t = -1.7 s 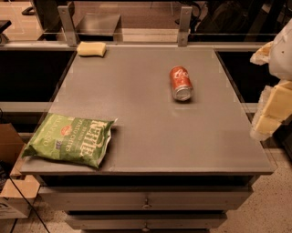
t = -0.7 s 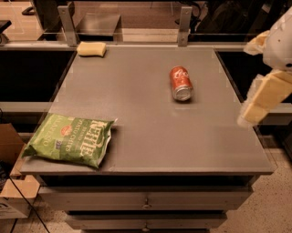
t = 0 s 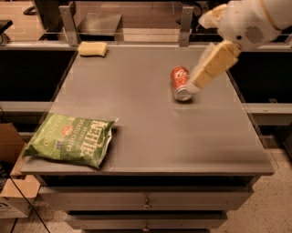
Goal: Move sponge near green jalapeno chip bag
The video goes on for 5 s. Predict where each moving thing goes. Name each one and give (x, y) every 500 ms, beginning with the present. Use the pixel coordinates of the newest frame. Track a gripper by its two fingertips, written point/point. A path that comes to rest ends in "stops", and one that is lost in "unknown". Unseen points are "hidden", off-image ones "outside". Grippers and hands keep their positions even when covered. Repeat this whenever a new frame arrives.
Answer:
robot gripper: (190, 88)/(200, 21) (169, 77)/(179, 15) (150, 70)/(163, 13) (130, 63)/(147, 13) (114, 59)/(135, 17) (105, 58)/(128, 24) (102, 59)/(124, 31) (93, 58)/(116, 30) (87, 58)/(109, 32) (82, 59)/(105, 35) (80, 59)/(102, 36)

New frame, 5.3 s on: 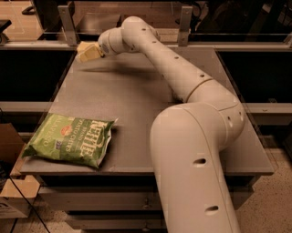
yellow sponge: (92, 49) (92, 49) (92, 49) (88, 49) (85, 50) (88, 44) (92, 43) (98, 48) (98, 53) (95, 65) (91, 82)
robot gripper: (78, 59)/(100, 37) (80, 59)/(101, 39) (83, 59)/(101, 42) (90, 55)/(97, 46) (92, 53)/(95, 47) (95, 47)/(98, 41) (100, 44)/(103, 38) (108, 49)/(110, 42) (108, 53)/(110, 46) (107, 64)/(109, 56) (105, 80)/(107, 71)

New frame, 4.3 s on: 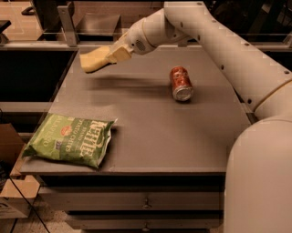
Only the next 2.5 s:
yellow sponge: (97, 60) (93, 77) (89, 93) (85, 104) (84, 103) (89, 106)
robot gripper: (107, 58)/(109, 51) (106, 75)/(107, 66) (104, 91)/(105, 80) (103, 102)/(103, 90) (101, 100)/(101, 88) (104, 114)/(104, 77)

